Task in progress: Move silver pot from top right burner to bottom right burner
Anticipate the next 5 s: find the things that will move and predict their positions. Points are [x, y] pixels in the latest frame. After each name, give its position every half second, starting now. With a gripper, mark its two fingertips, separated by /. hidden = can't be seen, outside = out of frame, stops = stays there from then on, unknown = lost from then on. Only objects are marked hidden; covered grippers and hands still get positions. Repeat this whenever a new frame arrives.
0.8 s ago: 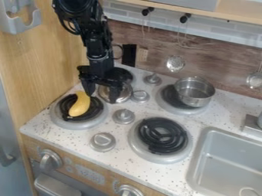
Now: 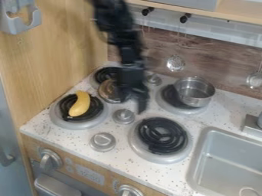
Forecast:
silver pot: [194, 92] [194, 92] [194, 92] [194, 92] [193, 92] [193, 92] [193, 92] [193, 91] [188, 90] [171, 96] [159, 109]
black robot gripper: [122, 102]/[141, 113] [176, 105]/[190, 117] [198, 104]/[210, 123] [199, 100]/[212, 118] [202, 92]/[216, 110] [202, 93]/[213, 110] [199, 98]/[210, 115] [200, 103]/[206, 113] [197, 103]/[203, 110] [179, 109]/[185, 116] [166, 123]/[170, 131]

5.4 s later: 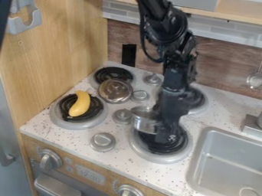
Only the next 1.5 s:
silver pot: [152, 119] [152, 124] [152, 129] [152, 129]
black robot gripper: [159, 134]/[161, 142] [155, 140]/[159, 152] [152, 138]/[165, 158] [137, 116]/[154, 132]

